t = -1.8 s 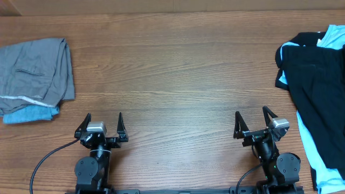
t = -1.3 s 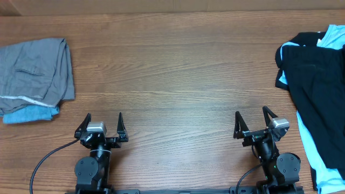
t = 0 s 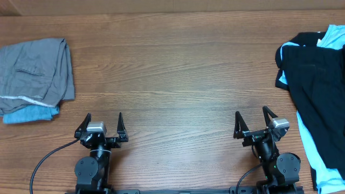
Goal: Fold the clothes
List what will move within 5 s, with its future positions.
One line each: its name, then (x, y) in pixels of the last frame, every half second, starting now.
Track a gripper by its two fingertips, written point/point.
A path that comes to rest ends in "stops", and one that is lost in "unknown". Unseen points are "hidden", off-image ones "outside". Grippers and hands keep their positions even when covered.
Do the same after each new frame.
black shorts: (320, 98) (320, 98) (320, 98) (320, 98) (320, 98) (320, 98) (320, 98) (320, 98) (320, 98) (322, 95) (324, 92)
robot's right gripper: (236, 113)/(263, 108) (236, 113)/(263, 108) (238, 112)/(265, 107) (263, 110)/(297, 104) (284, 113)/(322, 109) (271, 49)/(300, 57) (293, 41)/(313, 46) (287, 59)/(302, 61) (283, 62)/(298, 65) (285, 63)/(292, 64) (293, 57)/(293, 57)

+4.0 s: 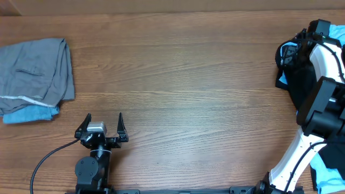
black shorts: (320, 98) (322, 95) (324, 92) (310, 85) (225, 70) (181, 78) (189, 82) (197, 86) stops
robot's left gripper: (91, 115)/(120, 113) (91, 115)/(120, 113) (91, 115)/(120, 113) (91, 115)/(120, 113) (91, 115)/(120, 113) (91, 115)/(120, 113) (91, 115)/(120, 113) (104, 122)/(131, 124) (130, 108)/(150, 104) (132, 112)/(147, 108) (122, 107)/(135, 98)
robot's right gripper: (283, 62)/(298, 65) (285, 63)/(292, 64) (293, 57)/(293, 57) (341, 9)/(341, 9) (174, 22)/(174, 22) (168, 46)/(168, 45) (184, 45)/(185, 45) (185, 47)/(185, 47) (186, 49)/(186, 49) (188, 50)/(188, 50) (188, 52)/(188, 52)

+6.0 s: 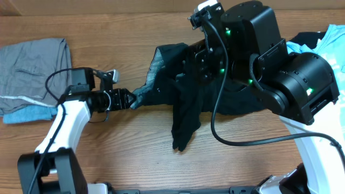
black shorts: (196, 89) (197, 95) (178, 99) (164, 109) (160, 114) (160, 115) (161, 115) (163, 115) stops
robot's left gripper: (126, 100)/(136, 98) (135, 100)/(136, 100) (120, 93)/(120, 93) (86, 85)/(86, 85) (91, 94)/(91, 94) (116, 101)/(116, 101) (120, 102)/(120, 102) (133, 109)/(133, 109) stops
robot's right gripper: (189, 53)/(189, 53) (192, 59)/(192, 59) (207, 78)/(207, 78) (223, 87)/(223, 87) (218, 104)/(218, 104) (212, 114)/(218, 114) (209, 104)/(218, 105) (201, 82)/(210, 84) (192, 71)/(205, 72) (190, 75)/(206, 73) (189, 80)/(204, 78)

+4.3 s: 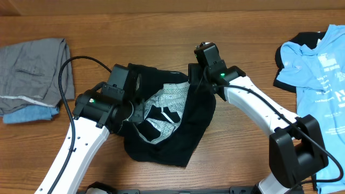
black shorts: (164, 115) (164, 115) (164, 115) (164, 115) (164, 115) (164, 115) (164, 115) (164, 115) (205, 95) (208, 94) (187, 122)
robot's left gripper: (132, 110)/(135, 110) (132, 109)/(135, 109) (132, 109)/(135, 109) (132, 109)/(135, 109) (130, 110)/(134, 110) (130, 111)/(134, 111) (129, 111)/(134, 112) (132, 111)/(132, 111) (109, 78)/(109, 78) (70, 64)/(70, 64) (23, 92)/(24, 92)
robot's right gripper: (191, 73)/(206, 72) (188, 77)/(204, 75) (194, 85)/(205, 83) (213, 104)/(222, 102) (204, 74)/(217, 72) (197, 83)/(209, 79) (202, 90)/(211, 87) (208, 90)/(208, 90) (280, 64)/(280, 64) (336, 72)/(336, 72) (340, 93)/(341, 93)

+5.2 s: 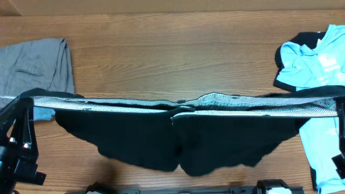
black shorts: (183, 128) (194, 129) (186, 145) (197, 105) (198, 88) stops
robot's left gripper: (26, 94)/(26, 94) (41, 119)/(41, 119) (50, 124)/(50, 124) (127, 41)/(127, 41) (134, 36)/(136, 36) (132, 22)/(153, 18) (123, 70)/(141, 68) (120, 80)/(137, 79) (140, 66)/(140, 66) (139, 19)/(160, 27) (142, 29)/(161, 37)
robot's right gripper: (340, 93)/(340, 93) outside (320, 106)/(320, 106) (260, 29)/(260, 29) (236, 22)/(236, 22) (225, 14)/(248, 17) (277, 38)/(305, 51) (258, 66)/(259, 66) (232, 86)/(232, 86) (275, 75)/(294, 93) (279, 75)/(298, 94)

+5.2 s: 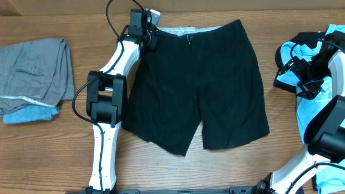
black shorts: (197, 88) (185, 87) (166, 87) (164, 89) (164, 89) (164, 89) (165, 89) stops
robot's left gripper: (146, 30)/(155, 34) (132, 45)/(133, 45) (98, 74)/(102, 72) (51, 30)/(81, 16) (53, 33)/(83, 19) stops
robot's right gripper: (279, 75)/(298, 94) (279, 75)/(298, 94) (279, 75)/(298, 94) (279, 75)/(298, 94) (273, 75)/(281, 83) (223, 90)/(223, 90) (224, 92)/(224, 92) (248, 73)/(248, 73) (238, 78)/(248, 82) (188, 120)/(199, 121) (189, 136)/(202, 136)

